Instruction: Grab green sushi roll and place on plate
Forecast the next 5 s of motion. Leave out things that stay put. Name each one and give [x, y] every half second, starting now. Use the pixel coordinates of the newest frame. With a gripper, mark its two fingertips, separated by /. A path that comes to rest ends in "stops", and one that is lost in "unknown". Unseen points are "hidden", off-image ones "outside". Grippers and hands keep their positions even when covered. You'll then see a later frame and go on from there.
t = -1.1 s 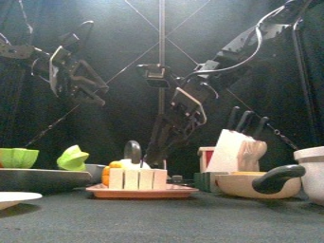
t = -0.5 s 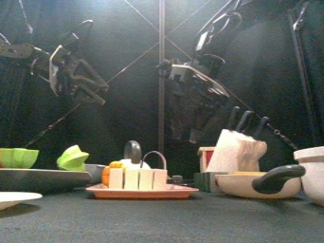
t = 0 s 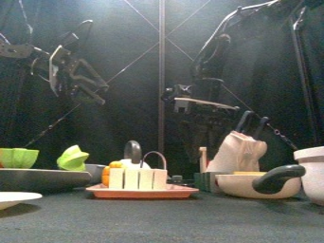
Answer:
green sushi roll: [210, 182] [210, 182] [209, 182] [207, 182] [204, 182] [199, 174] [194, 165] [185, 150] [171, 144] [157, 149] [143, 154]
white knife block: [236, 154] [237, 154] [236, 154] [234, 154] [228, 154] stops
left gripper: [108, 88]/[104, 103] [108, 88]/[104, 103] [108, 88]/[104, 103] [108, 88]/[104, 103] [108, 88]/[104, 103] [107, 88]/[104, 103] [107, 87]/[103, 102] [106, 86]/[102, 101] [104, 84]/[100, 100] [103, 84]/[99, 100] [102, 83]/[98, 99]
right gripper: [191, 162]/[211, 164] [196, 175]/[217, 176] [198, 177]/[216, 178] [200, 182]/[213, 181] [201, 190]/[208, 185] [195, 182]/[203, 179] [189, 173]/[198, 170] [181, 157]/[189, 155] [171, 151]/[178, 148] [161, 154]/[166, 151] [151, 158]/[154, 154]

